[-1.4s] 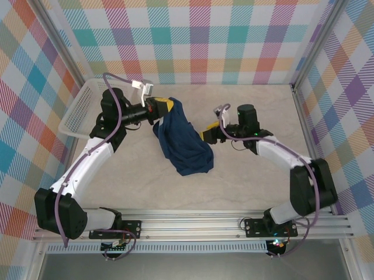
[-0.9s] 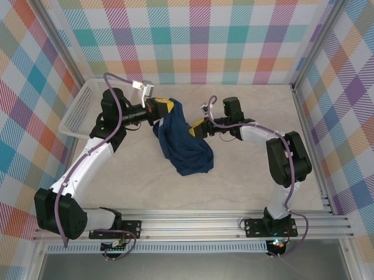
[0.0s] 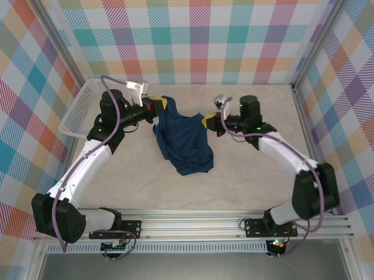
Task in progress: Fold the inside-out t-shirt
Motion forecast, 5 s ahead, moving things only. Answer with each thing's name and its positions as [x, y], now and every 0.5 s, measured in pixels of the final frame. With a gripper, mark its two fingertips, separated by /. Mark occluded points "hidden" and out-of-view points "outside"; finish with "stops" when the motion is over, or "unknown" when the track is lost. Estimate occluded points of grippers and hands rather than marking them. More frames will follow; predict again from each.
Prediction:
navy blue t-shirt: [184, 140] [190, 143] [195, 146] [202, 139] [209, 124] [237, 123] [246, 127] [236, 128] [236, 128] [236, 128] [231, 108]
robot's left gripper: [166, 101]/[166, 101] [179, 109]/[180, 109] [176, 134]/[186, 135] [190, 140]/[194, 142] [177, 99]/[178, 99] [178, 78]/[181, 79] [218, 127]/[229, 131] [211, 118]/[221, 121] [208, 111]/[218, 116] [214, 110]/[222, 114] [209, 106]/[209, 106]
robot's right gripper: [202, 121]/[203, 121] [220, 120]/[220, 120] [220, 125]/[220, 125] [221, 123]/[221, 123] [236, 92]/[236, 92] [255, 62]/[255, 62] [242, 76]/[243, 76] [242, 79]/[242, 79] [241, 79]/[242, 79] [240, 80]/[240, 80] [251, 75]/[252, 75]

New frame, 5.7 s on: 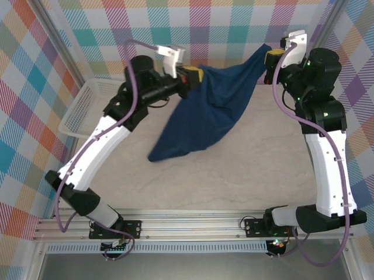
navy blue t-shirt: [209, 107] [247, 99] [223, 137] [215, 147] stops
robot's left gripper: [202, 71]/[202, 71] [213, 83]/[213, 83] [180, 155]/[180, 155] [174, 161]/[174, 161] [167, 166]/[168, 166] [176, 153]/[188, 157] [192, 153]/[192, 153] [191, 142]/[191, 142] [190, 148]/[190, 148] [190, 149]/[190, 149] [175, 140]/[175, 140]
robot's right gripper: [271, 52]/[271, 52] [287, 25]/[287, 25] [190, 113]/[194, 111] [194, 153]/[203, 147] [212, 146]/[212, 146] [208, 148]/[208, 148] [210, 150]/[210, 150] [210, 153]/[217, 149] [192, 162]/[195, 160] [193, 154]/[199, 151] [196, 152]/[196, 152]

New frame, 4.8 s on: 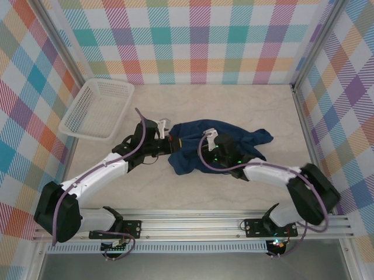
robot's left gripper: [180, 143]/[180, 143] [170, 138]/[171, 138] [168, 147]/[179, 149] [186, 159]/[188, 160] [192, 151]/[192, 151] [191, 150]/[191, 150] [190, 149]/[190, 149] [190, 150]/[190, 150] [189, 151]/[189, 151] [180, 137]/[182, 138] [177, 148]/[185, 151]
robot's right gripper: [198, 149]/[198, 149] [199, 155]/[199, 155] [197, 158]/[197, 158] [197, 158]/[197, 158] [204, 147]/[204, 147] [211, 151]/[217, 147] [198, 163]/[205, 158] [199, 159]/[205, 154] [194, 158]/[197, 154] [202, 150]/[202, 150] [199, 147]/[199, 147]

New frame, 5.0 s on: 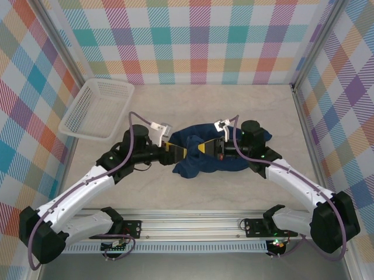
robot's left gripper: [178, 148]/[186, 151] [192, 154]/[192, 154] [188, 154]/[188, 154] [190, 157]/[193, 160] [190, 150]/[197, 157] [199, 151]/[199, 152] [196, 153]/[196, 153] [195, 152]/[195, 153] [194, 154]/[194, 154] [191, 153]/[194, 156] [182, 143]/[190, 153]
robot's right gripper: [199, 147]/[199, 147] [202, 147]/[202, 147] [213, 142]/[213, 142] [206, 145]/[206, 145] [205, 145]/[205, 145] [205, 146]/[205, 146] [203, 157]/[208, 154] [202, 155]/[206, 151] [198, 151]/[201, 147] [198, 144]/[198, 144] [197, 145]/[197, 145]

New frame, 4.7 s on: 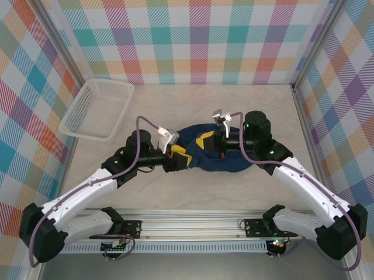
robot's left gripper: [185, 151]/[191, 158] [189, 141]/[196, 151] [194, 149]/[194, 149] [195, 149]/[195, 149] [195, 149]/[195, 149] [192, 148]/[192, 148] [178, 149]/[182, 152] [173, 142]/[185, 152] [200, 146]/[211, 160] [202, 155]/[202, 155] [197, 151]/[197, 151]
robot's right gripper: [197, 141]/[197, 141] [197, 147]/[197, 147] [210, 150]/[214, 147] [207, 150]/[213, 149] [206, 144]/[211, 145] [205, 145]/[206, 145] [213, 139]/[213, 139] [210, 140]/[210, 140] [210, 140]/[210, 140] [213, 141]/[213, 141] [209, 155]/[214, 150]

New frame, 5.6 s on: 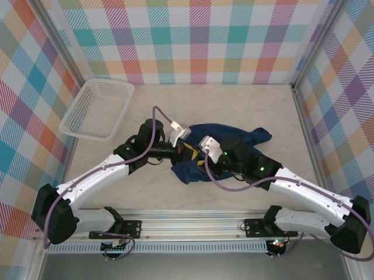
navy blue t-shirt: [216, 152] [216, 152] [216, 153] [217, 153] [217, 153] [216, 154] [217, 160] [217, 160] [217, 158] [217, 128] [217, 99]
robot's left gripper: [197, 152]/[197, 153] [197, 153]/[197, 153] [190, 148]/[197, 155] [197, 159]/[209, 176] [202, 161]/[204, 164] [204, 186]/[204, 186] [196, 170]/[205, 181] [167, 139]/[181, 137] [177, 139]/[182, 138] [180, 112]/[180, 112] [188, 134]/[192, 136]
robot's right gripper: [199, 162]/[206, 152] [205, 150]/[205, 150] [211, 137]/[211, 137] [212, 134]/[212, 134] [219, 134]/[219, 134] [232, 157]/[233, 157] [235, 157]/[243, 159] [222, 129]/[236, 128] [225, 133]/[234, 131] [231, 105]/[231, 105] [244, 135]/[252, 135]

